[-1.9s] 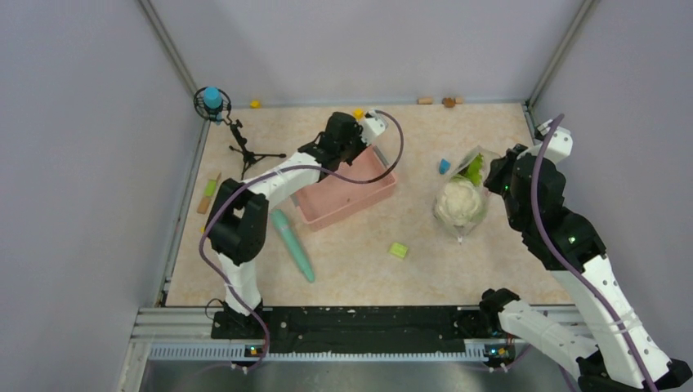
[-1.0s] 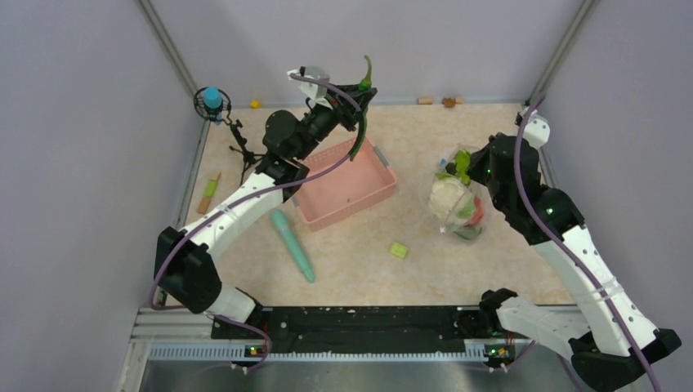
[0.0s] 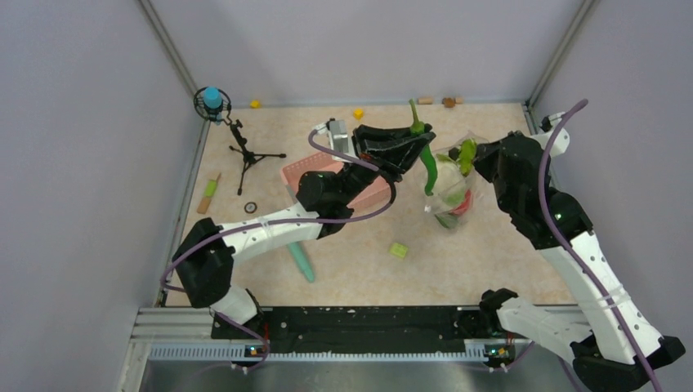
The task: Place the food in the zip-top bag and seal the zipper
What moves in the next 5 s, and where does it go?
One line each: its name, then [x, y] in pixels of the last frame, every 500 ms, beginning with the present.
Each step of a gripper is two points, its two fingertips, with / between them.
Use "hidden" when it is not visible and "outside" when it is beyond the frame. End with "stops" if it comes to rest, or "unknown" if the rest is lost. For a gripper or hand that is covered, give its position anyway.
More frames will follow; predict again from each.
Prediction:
green chili pepper: [424, 149] [427, 157] [433, 173] [432, 181] [430, 183] [431, 200] [436, 205] [435, 211] [428, 214] [421, 216] [418, 216]
clear zip-top bag of vegetables: [454, 184] [459, 187] [456, 182] [462, 184] [466, 187] [470, 186] [467, 187] [461, 189] [458, 189] [454, 192] [451, 194]
robot's left gripper: [431, 127]/[433, 130] [434, 138]/[436, 141] [442, 158]/[444, 161] [438, 170]/[440, 173] [436, 172]/[438, 175] [442, 185]/[445, 189] [448, 200]/[451, 205] [446, 203]/[449, 207] [427, 198]/[445, 219] [404, 204]/[424, 231] [361, 165]/[389, 188]
robot's right gripper: [480, 145]/[480, 145] [477, 145]/[477, 146] [477, 142]/[477, 143] [481, 140]/[482, 141] [478, 143]/[479, 143] [476, 147]/[476, 148] [474, 148]/[474, 149] [463, 155]/[464, 156] [462, 156]/[462, 157] [463, 155]/[464, 155] [457, 158]/[457, 158]

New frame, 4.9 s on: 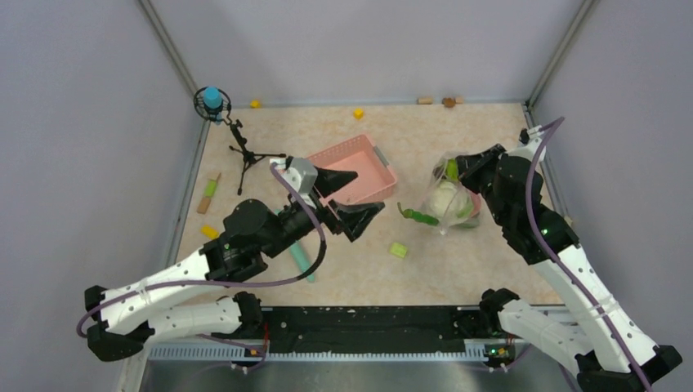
green chili pepper: [418, 214] [421, 226] [420, 230] [418, 234] [406, 229] [404, 217] [404, 204] [401, 198] [389, 206] [376, 208] [374, 206]
clear zip-top bag of vegetables: [452, 193] [451, 200] [448, 204] [445, 207] [400, 210] [383, 210] [377, 204] [373, 199] [368, 201] [361, 199] [360, 197]
robot's left gripper: [360, 176]/[385, 203] [398, 176]/[427, 196] [417, 178]/[432, 188] [425, 183]/[425, 183] [385, 175]/[385, 175] [365, 182]/[365, 182] [349, 159]/[349, 159] [346, 156]/[346, 156] [346, 157]/[346, 157] [350, 152]/[350, 152] [349, 151]/[349, 151]
robot's right gripper: [458, 157]/[459, 157] [453, 164]/[454, 164] [444, 170]/[445, 171] [440, 174]/[441, 174] [402, 163]/[402, 163] [383, 174]/[386, 174] [418, 144]/[445, 141] [414, 166]/[434, 152] [396, 172]/[398, 170] [363, 197]/[365, 194] [365, 204]/[368, 201]

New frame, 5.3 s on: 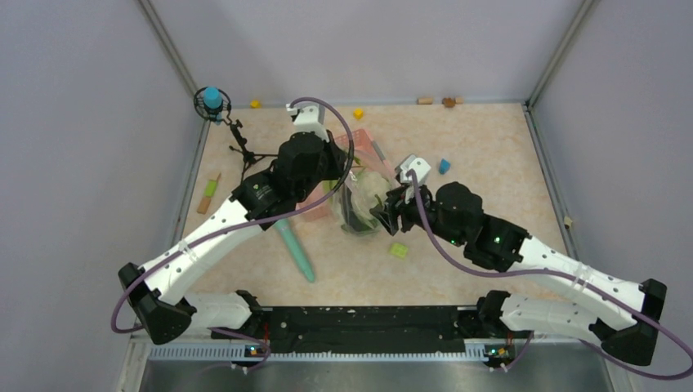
green chili pepper: [377, 206] [375, 205] [373, 206] [371, 207] [372, 213] [379, 217] [386, 217] [390, 218] [393, 220] [393, 223] [389, 226]
clear zip-top bag of vegetables: [363, 196] [363, 195] [362, 196] [361, 195] [362, 196] [368, 203] [376, 218] [380, 226] [383, 226] [384, 228] [382, 232]
lime green block: [398, 250] [398, 250] [398, 250] [398, 250] [398, 250] [402, 252] [412, 256] [416, 258] stops
robot's left gripper: [344, 153]/[344, 153] [340, 153]/[340, 153] [339, 154]/[339, 154] [335, 157]/[335, 157] [332, 159]/[332, 159] [315, 167]/[337, 166] [344, 154]/[366, 182] [379, 170]/[390, 201] [382, 177]/[387, 201] [380, 187]/[380, 210] [380, 192]/[380, 210]
robot's right gripper: [371, 209]/[385, 194] [394, 222]/[413, 200] [390, 233]/[405, 215] [390, 220]/[395, 214] [393, 209]/[393, 208] [400, 201]/[400, 201] [392, 200]/[393, 200] [389, 191]/[390, 190] [384, 198]/[384, 197] [386, 199]/[386, 199] [380, 205]/[381, 204]

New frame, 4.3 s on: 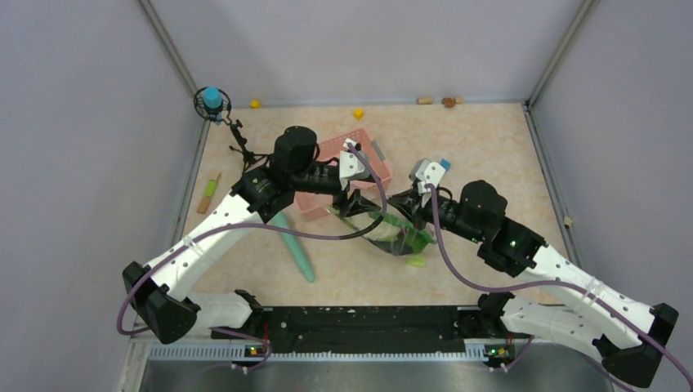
green chili pepper: [394, 222] [390, 225] [386, 228] [384, 227] [382, 230] [380, 231] [376, 232] [375, 230] stops
clear zip-top bag of vegetables: [384, 226] [383, 230] [381, 235] [379, 234] [377, 235] [375, 236] [372, 236] stops
robot's left gripper: [380, 182]/[381, 207] [380, 189]/[380, 209] [379, 202]/[379, 210] [377, 208]/[377, 208] [368, 205]/[368, 205] [361, 209]/[361, 209] [358, 209]/[358, 209] [356, 205]/[356, 205] [349, 204]/[349, 204] [350, 210]/[350, 210] [348, 202]/[348, 202]
robot's right gripper: [387, 198]/[387, 197] [382, 203]/[382, 202] [378, 208]/[378, 207] [377, 207]/[377, 206] [390, 192]/[390, 192] [375, 215]/[386, 192] [358, 222]/[367, 198] [358, 210]/[358, 210] [364, 210]/[368, 200] [349, 210]/[350, 205] [355, 206]/[356, 205]

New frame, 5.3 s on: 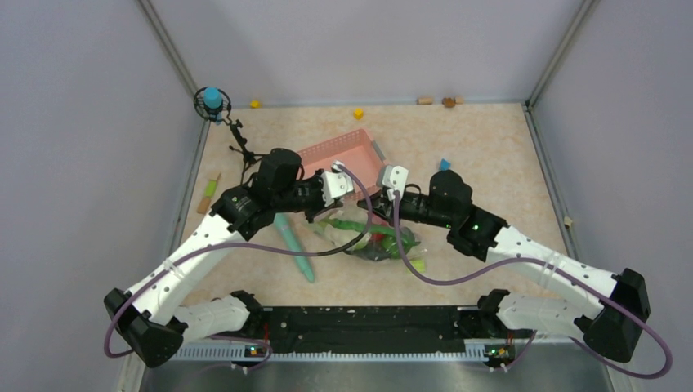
green chili pepper: [367, 228] [366, 229] [367, 228] [369, 225] [370, 224] [370, 223] [373, 222] [376, 220] [373, 221] [365, 193] [378, 165]
clear zip-top bag of vegetables: [366, 234] [364, 234] [361, 233] [356, 231] [355, 230] [355, 230] [360, 228] [368, 225] [371, 227] [354, 203] [366, 180]
robot's left gripper: [342, 203]/[342, 203] [346, 204]/[346, 204] [356, 198]/[356, 198] [348, 180]/[355, 213] [355, 185]/[359, 206] [358, 192]/[360, 202] [359, 197]/[359, 201] [358, 194]/[358, 196] [352, 194]/[353, 195] [358, 161]/[359, 162] [365, 128]/[367, 128]
robot's right gripper: [357, 203]/[357, 202] [354, 223]/[362, 197] [350, 212]/[353, 201] [352, 213]/[352, 212] [352, 214]/[352, 213] [352, 211]/[352, 210] [352, 207]/[352, 206] [358, 195]/[359, 194] [362, 193]/[363, 192] [383, 201]/[409, 179] [396, 244]/[421, 241]

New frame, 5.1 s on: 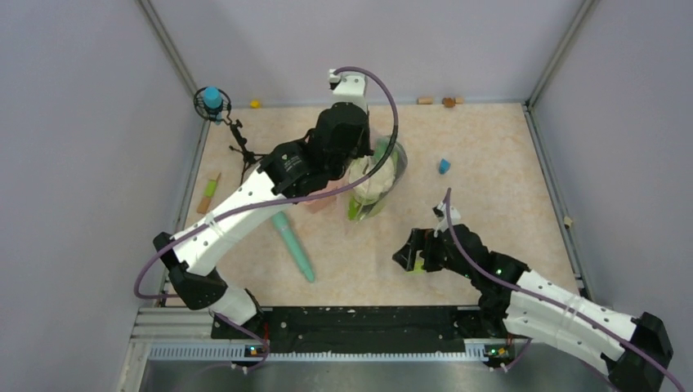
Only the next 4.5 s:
green chili pepper: [383, 162] hidden hidden hidden hidden hidden hidden [382, 201] stops
clear zip-top bag of vegetables: [375, 178] [364, 226] [356, 235] [358, 227] [356, 217] [358, 217] [367, 212] [376, 198] stops
robot's left gripper: [364, 129]/[366, 130] [365, 151]/[367, 151] [352, 175]/[354, 175] [350, 172]/[352, 171] [355, 167]/[357, 167] [355, 170]/[357, 169] [345, 172]/[374, 167] [309, 115]/[346, 131] [347, 142]/[359, 173] [361, 149]/[365, 178]
robot's right gripper: [394, 255]/[419, 253] [388, 276]/[408, 272] [395, 278]/[418, 275] [398, 241]/[427, 239] [370, 232]/[385, 212] [360, 220]/[367, 216] [380, 211]/[381, 210] [398, 194]/[398, 194] [398, 190]/[399, 190] [389, 191]/[390, 191]

